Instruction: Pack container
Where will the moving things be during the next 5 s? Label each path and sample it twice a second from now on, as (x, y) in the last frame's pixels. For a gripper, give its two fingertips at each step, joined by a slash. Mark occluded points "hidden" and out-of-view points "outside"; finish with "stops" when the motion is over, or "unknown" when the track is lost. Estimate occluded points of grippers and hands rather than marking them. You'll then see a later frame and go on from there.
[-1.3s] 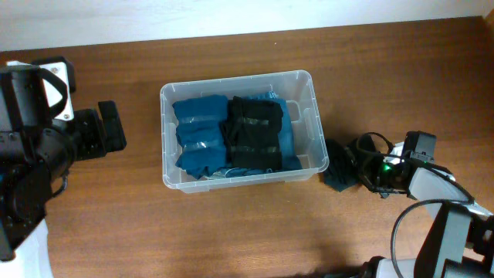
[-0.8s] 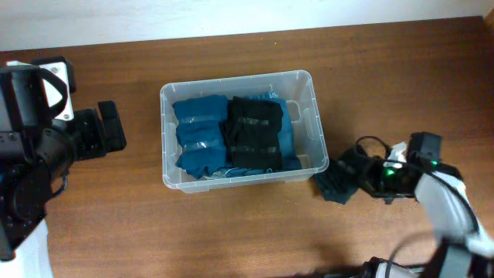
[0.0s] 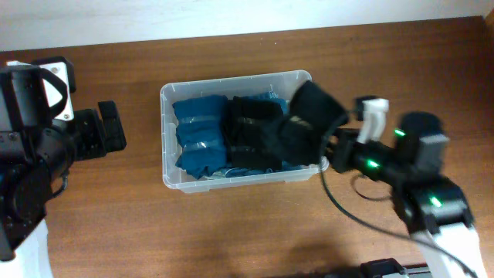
small black rolled garment: (306, 124) (295, 134) (296, 136) (295, 136) stops
robot's right gripper: (312, 134)/(315, 134) (288, 143)/(292, 143) (304, 136)/(310, 136) (304, 126)/(319, 125) (279, 135)/(282, 134) (275, 144)/(298, 139) (293, 136)/(337, 122) (376, 144)/(434, 141) (396, 169)/(442, 185) (364, 189)/(403, 199) (354, 192)/(391, 201)

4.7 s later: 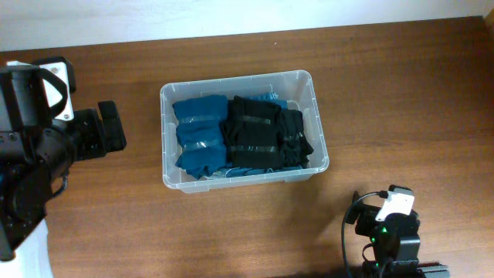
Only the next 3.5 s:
robot's left gripper: (52, 131)/(112, 120) (52, 131)/(112, 120) (49, 130)/(109, 118) (74, 145)/(129, 139) (119, 201)/(162, 199) (131, 205)/(171, 204) stops

